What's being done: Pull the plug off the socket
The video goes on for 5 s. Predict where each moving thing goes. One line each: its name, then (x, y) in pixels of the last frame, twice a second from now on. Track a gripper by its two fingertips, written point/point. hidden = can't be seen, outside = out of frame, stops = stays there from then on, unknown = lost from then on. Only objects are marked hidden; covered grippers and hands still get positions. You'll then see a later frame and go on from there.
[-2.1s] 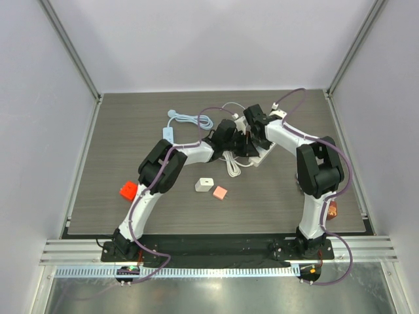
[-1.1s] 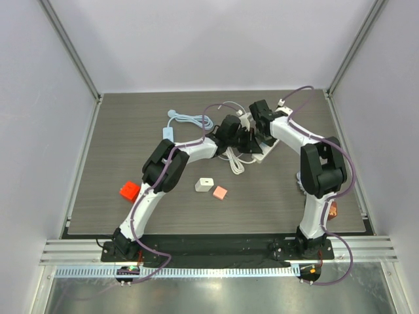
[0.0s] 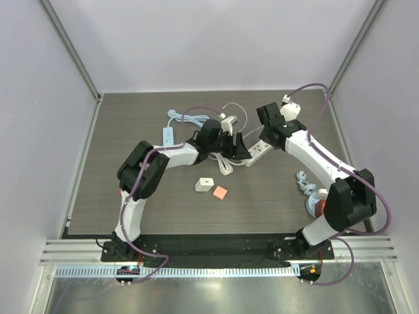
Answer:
light blue charger with white cable: hidden hidden (302, 111) (320, 108) (277, 137) (243, 184) (222, 200) stops
robot's left gripper: (242, 154)/(251, 156) (224, 141)/(235, 141) (208, 139)/(220, 138) (208, 135)/(219, 134) stops
robot's right gripper: (268, 137)/(274, 140) (275, 121)/(282, 125) (288, 116)/(295, 120) (335, 101)/(343, 105) (271, 139)/(278, 140) (236, 193)/(242, 194) (216, 201)/(226, 201) (221, 192)/(242, 193) (253, 161)/(275, 170) (253, 142)/(273, 152) (249, 144)/(266, 156)

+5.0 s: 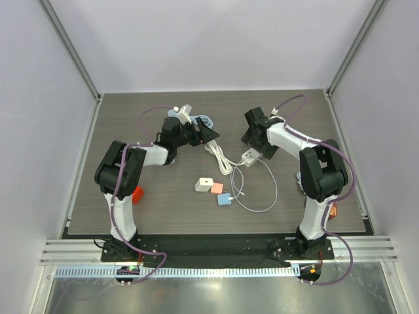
white power strip: (258, 151) (258, 151) (259, 139) (261, 129) (264, 132) stops
robot's left gripper: (209, 137)/(218, 134) (209, 136)/(218, 134) (209, 136)/(218, 133) (207, 136)/(217, 134) (218, 142)/(230, 144) (260, 165)/(274, 173) (295, 191)/(310, 199) (287, 183)/(305, 183) (297, 181)/(310, 178) (306, 184)/(309, 183) (286, 180)/(286, 180)
robot's right gripper: (249, 144)/(266, 156) (250, 146)/(262, 155) (252, 142)/(260, 150) (256, 121)/(262, 130) (265, 126)/(282, 138) (293, 142)/(313, 158) (301, 153)/(324, 169) (301, 156)/(325, 170) (298, 152)/(322, 166) (295, 150)/(319, 162) (293, 152)/(317, 164)

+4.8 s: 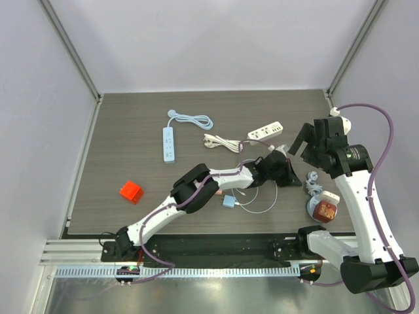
round light blue socket: (319, 207) (319, 207) (319, 207) (319, 207) (314, 205) (297, 196) (283, 188) hidden hidden hidden (281, 171)
dark red cube plug: (325, 211) (325, 211) (325, 211) (324, 211) (320, 210) (301, 200) (285, 191) (286, 190) hidden hidden hidden
flat white square plug: (330, 198) (330, 198) (330, 198) (329, 198) (324, 196) (304, 186) (289, 177) (290, 177) hidden hidden hidden
robot's left gripper: (300, 184)/(301, 184) (278, 175)/(282, 175) (280, 178)/(289, 178) (271, 155)/(279, 155) (273, 165)/(281, 166) (263, 169)/(271, 170) (256, 176)/(270, 181) (283, 184)/(302, 198) (274, 184)/(293, 197) (277, 184)/(291, 193) (271, 173)/(285, 180)
robot's right gripper: (294, 150)/(318, 163) (294, 159)/(319, 171) (299, 167)/(321, 180) (302, 173)/(320, 184) (303, 180)/(311, 185) (273, 163)/(281, 169) (264, 147)/(282, 159) (297, 148)/(315, 165) (302, 163)/(318, 180) (299, 165)/(315, 183) (295, 170)/(309, 187)

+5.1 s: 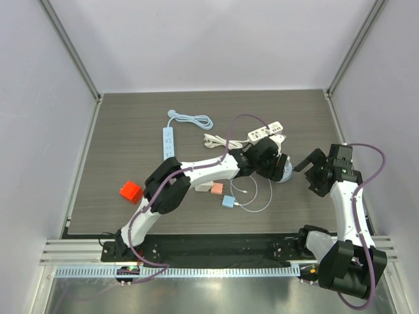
dark red cube plug: hidden (273, 167) (273, 169) (273, 170) (272, 170) (273, 171) (272, 171) (272, 171) (273, 172) (267, 172) (264, 161)
robot's left gripper: (269, 171)/(282, 177) (266, 170)/(278, 173) (266, 173)/(277, 176) (266, 173)/(277, 176) (265, 173)/(276, 176) (265, 173)/(276, 175) (267, 170)/(280, 172) (268, 169)/(279, 169) (268, 169)/(280, 170) (263, 170)/(274, 169) (263, 157)/(275, 157)
robot's right gripper: (295, 170)/(309, 186) (285, 169)/(297, 183) (285, 165)/(295, 175) (283, 166)/(292, 174) (284, 167)/(288, 171) stops

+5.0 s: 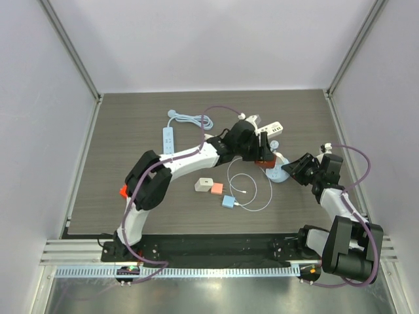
dark red cube plug: (265, 160) (240, 173) (189, 189) (181, 193) (181, 191) (173, 191) (170, 190) (170, 190) hidden hidden hidden
robot's left gripper: (262, 159)/(274, 159) (236, 168)/(249, 170) (171, 186)/(185, 184) (176, 192)/(189, 188) (171, 189)/(189, 183) (184, 172)/(204, 167) (249, 157)/(268, 159) (261, 155)/(280, 159) (263, 155)/(282, 159) (268, 155)/(286, 157) (271, 156)/(283, 157)

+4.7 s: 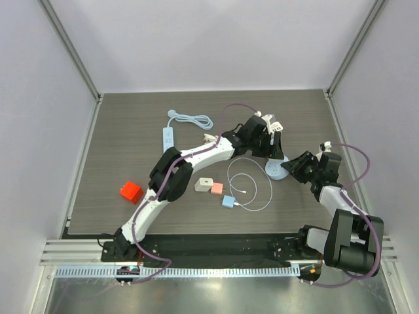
round light blue socket: (277, 168) (276, 168) (274, 168) (274, 168) (274, 167) (274, 167) (274, 167) (274, 167) (274, 167) (274, 167) (284, 161)
flat white square plug: (276, 155) (274, 155) (272, 156) (272, 153) (274, 145) (270, 143) hidden (186, 207) (189, 206) (194, 204) (194, 204)
robot's left gripper: (270, 156)/(284, 158) (271, 156)/(283, 157) (269, 156)/(281, 155) (264, 158)/(278, 157) (271, 144)/(284, 143) (235, 160)/(250, 162) (180, 199)/(196, 200) (178, 208)/(194, 211) (178, 201)/(198, 206) (181, 187)/(204, 191) (210, 161)/(231, 162)

